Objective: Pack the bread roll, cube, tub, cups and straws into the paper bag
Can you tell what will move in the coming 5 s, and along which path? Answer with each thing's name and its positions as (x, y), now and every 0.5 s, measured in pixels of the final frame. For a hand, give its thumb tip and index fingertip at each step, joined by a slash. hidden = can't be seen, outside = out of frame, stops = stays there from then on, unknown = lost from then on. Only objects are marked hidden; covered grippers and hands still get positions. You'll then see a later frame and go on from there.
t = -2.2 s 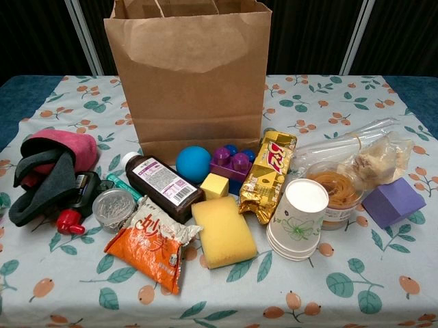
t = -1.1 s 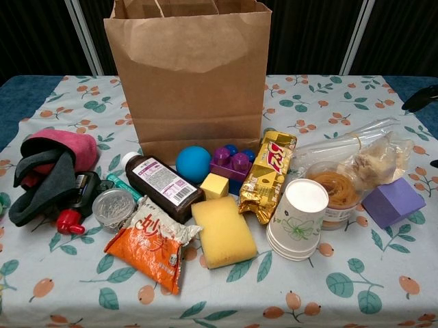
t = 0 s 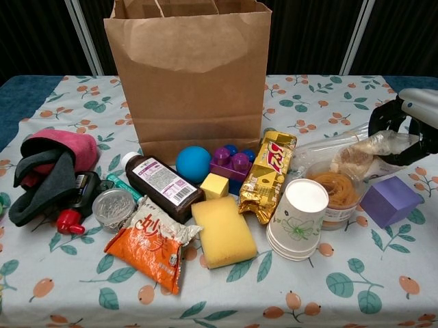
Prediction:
wrapped bread roll: (371, 156) (382, 82) (363, 1) hidden (200, 15) hidden hidden hidden hidden hidden hidden
purple cube: (389, 201) (389, 201) (389, 201) (389, 201) (389, 201) (389, 201) (389, 201) (389, 201) (389, 199) (377, 116) hidden
silver and black robot hand: (379, 156)/(371, 135) (395, 95)/(400, 65) outside outside outside outside (434, 196)/(407, 143) (417, 211)/(383, 166) (401, 214)/(376, 176) (382, 134)/(366, 91) outside

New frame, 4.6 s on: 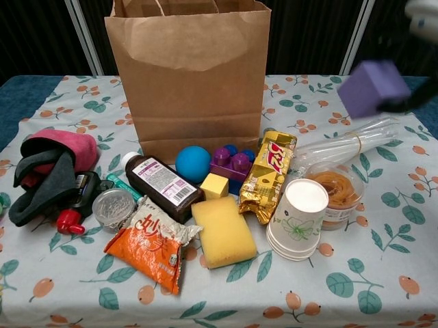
clear tub of rubber bands: (333, 195) (333, 195) (333, 195) (333, 195) (333, 195) (333, 195) (333, 188) (330, 131) hidden hidden (207, 8)
silver and black robot hand: (378, 107)/(363, 61) outside outside (392, 116)/(362, 27) (371, 203)/(324, 130) (354, 213)/(308, 147) (342, 213)/(300, 155) (337, 155)/(315, 97) outside outside outside

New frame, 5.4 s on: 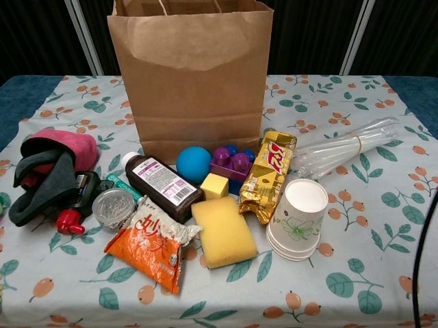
stack of white paper cups: (298, 220) (298, 220) (298, 220) (298, 220) (294, 180) (270, 29) hidden (205, 8) hidden hidden hidden
silver and black robot hand: outside (379, 190)/(315, 109) (334, 238)/(275, 160) (320, 239)/(272, 177) (309, 189)/(280, 152) (294, 22)/(264, 0) outside outside outside outside (384, 157)/(331, 112)

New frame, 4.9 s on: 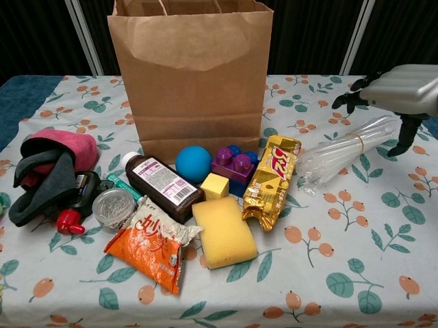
bundle of wrapped clear straws: (343, 152) (343, 152) (342, 110) (340, 42) hidden (211, 2) hidden (200, 7) (184, 8) (188, 10) (188, 10)
silver and black robot hand: (389, 154)/(333, 107) (364, 166)/(322, 133) (355, 120)/(337, 87) (356, 63)/(339, 17) outside outside outside outside outside outside outside

